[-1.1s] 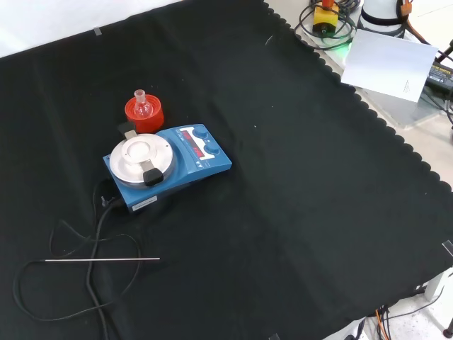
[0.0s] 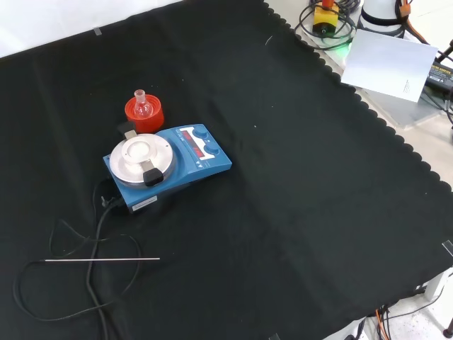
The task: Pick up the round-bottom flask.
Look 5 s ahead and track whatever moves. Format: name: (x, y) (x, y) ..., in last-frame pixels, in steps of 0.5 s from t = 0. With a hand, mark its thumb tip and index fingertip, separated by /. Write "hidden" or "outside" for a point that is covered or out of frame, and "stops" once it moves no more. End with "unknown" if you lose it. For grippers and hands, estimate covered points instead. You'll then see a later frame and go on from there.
white robot hand: outside outside outside (171, 44)/(135, 36) (166, 60)/(132, 51) (165, 83)/(133, 75) (162, 88)/(131, 79) (160, 94)/(129, 84) (158, 96)/(128, 86) (158, 99)/(129, 89) (154, 99)/(126, 89)

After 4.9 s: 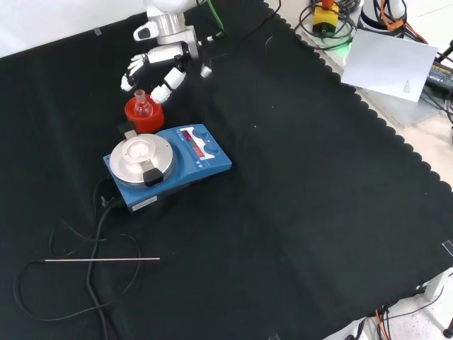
round-bottom glass flask: (142, 106) (142, 106) (142, 106) (142, 106) (142, 106) (142, 106) (142, 106) (142, 105) (141, 104) (139, 99) (139, 84)
white robot hand: (155, 98)/(127, 89) (151, 100)/(124, 90) (150, 101)/(123, 91) (149, 100)/(125, 91) (149, 100)/(127, 92) (148, 100)/(129, 93) (148, 101)/(131, 95) (147, 101)/(132, 96) (146, 100)/(131, 95) (144, 95)/(130, 90) (143, 79)/(129, 74)

